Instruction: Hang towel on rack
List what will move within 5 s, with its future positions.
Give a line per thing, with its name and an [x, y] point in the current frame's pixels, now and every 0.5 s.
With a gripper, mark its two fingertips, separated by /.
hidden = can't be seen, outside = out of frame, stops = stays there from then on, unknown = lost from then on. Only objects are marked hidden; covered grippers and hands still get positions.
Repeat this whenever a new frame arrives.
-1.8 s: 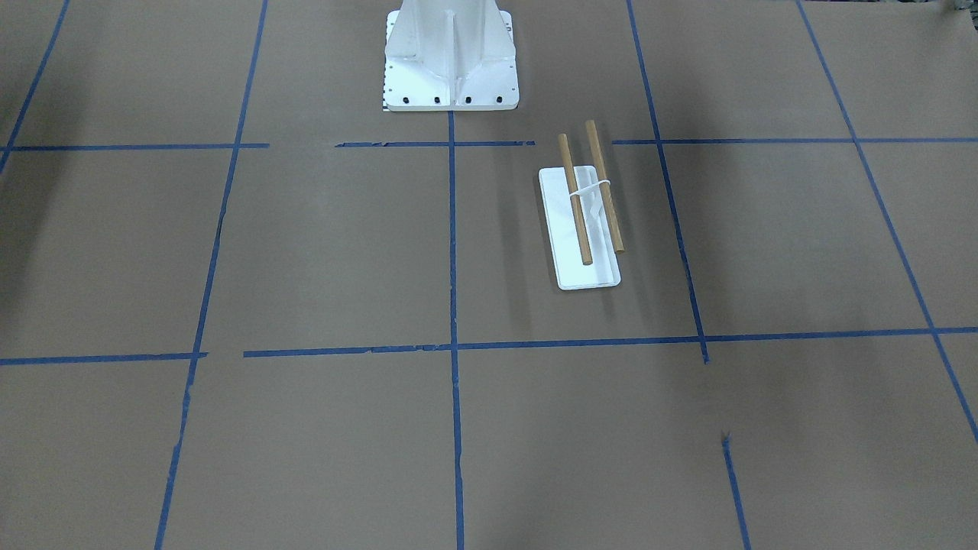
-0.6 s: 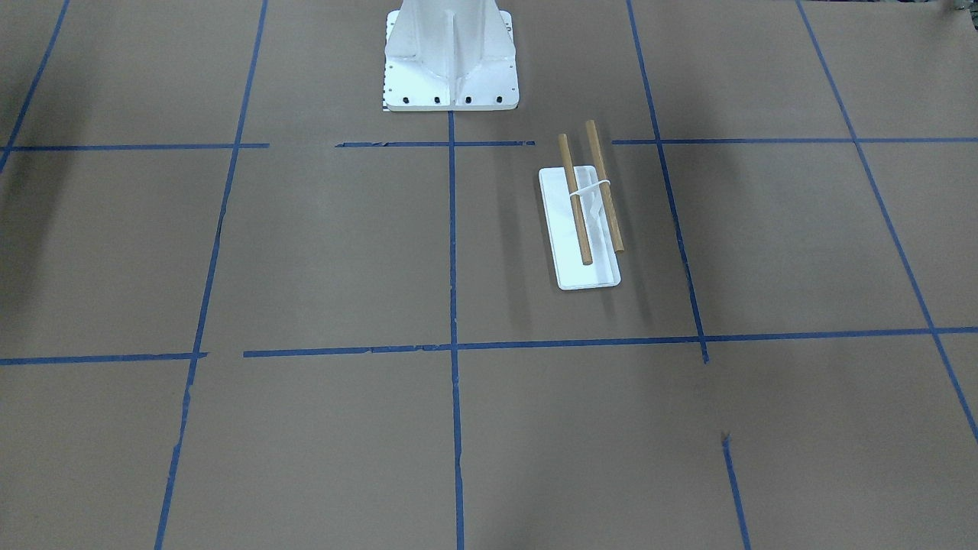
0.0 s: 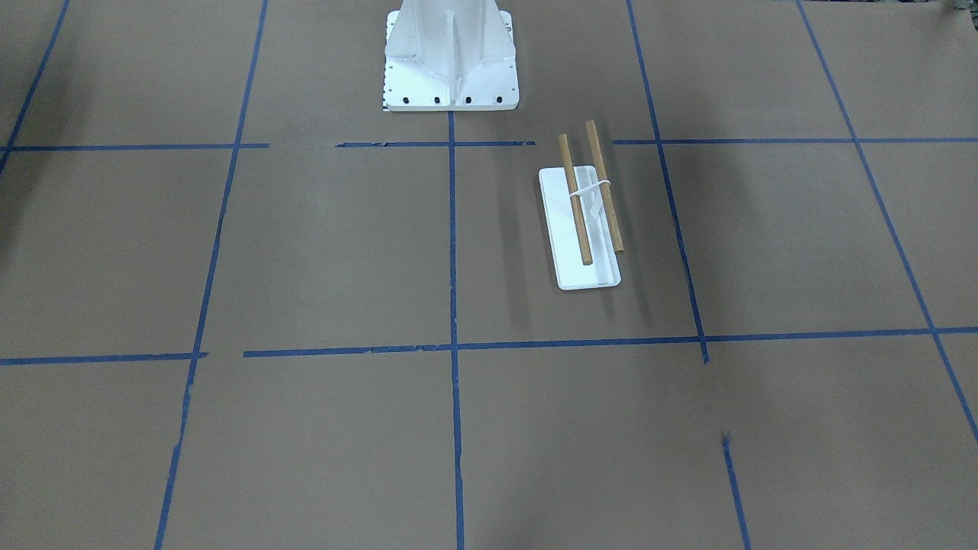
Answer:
purple towel: hidden hidden hidden hidden hidden hidden [3, 244] [76, 264] [172, 285] [317, 284] [381, 246]
robot's left gripper: outside outside outside outside outside outside outside/[963, 203] [921, 254]/[856, 231] [711, 246]/[673, 246] [577, 227]/[543, 238] [523, 219]/[487, 231]
robot's right gripper: outside outside outside outside outside outside outside outside [107, 232]/[106, 232] [279, 211]/[279, 211] [377, 159]/[377, 160]

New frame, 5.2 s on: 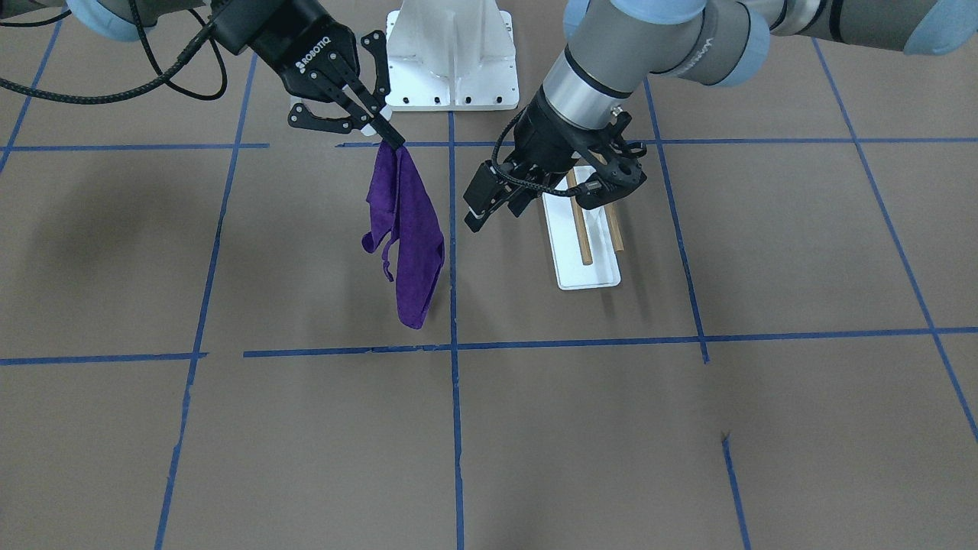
purple towel: [406, 231] [436, 212] [448, 203] [456, 197] [462, 192] [464, 189] [468, 192] [483, 213] [505, 220] [536, 206] [566, 193]
robot's left gripper: [510, 212]/[473, 225] [489, 201]/[450, 213] [488, 201]/[448, 213] [477, 194]/[439, 203] [466, 198]/[447, 203] [457, 201]/[456, 201] [465, 201]/[464, 201] [475, 202]/[474, 202] [502, 188]/[501, 188] [549, 168]/[548, 167] [602, 168]/[601, 168]
robot's right gripper: [400, 147]/[400, 147] [427, 130]/[427, 131] [448, 114]/[447, 114] [462, 101]/[462, 101] [466, 98]/[465, 99] [467, 97]/[466, 97] [464, 99]/[464, 99] [459, 87]/[444, 111] [415, 99]/[376, 151] [336, 164]/[283, 203] [248, 202]/[188, 232]

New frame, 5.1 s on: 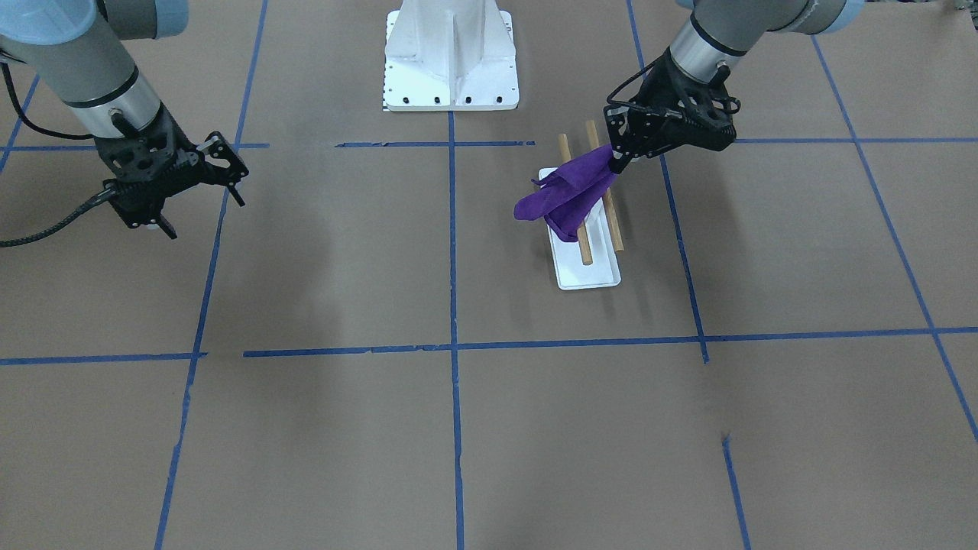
purple towel: [570, 191] [577, 189] [585, 187] stops
robot's left gripper: [607, 169]/[606, 169] [633, 178]/[632, 178] [640, 186]/[639, 186] [664, 201]/[635, 191] [734, 215]/[681, 201] [851, 220]/[794, 219] outside/[928, 205] outside/[976, 160] outside stops
robot's right gripper: [239, 205]/[178, 234] [178, 219]/[114, 250] [168, 221]/[104, 252] [139, 231]/[69, 257] [61, 240]/outside outside outside outside outside stops

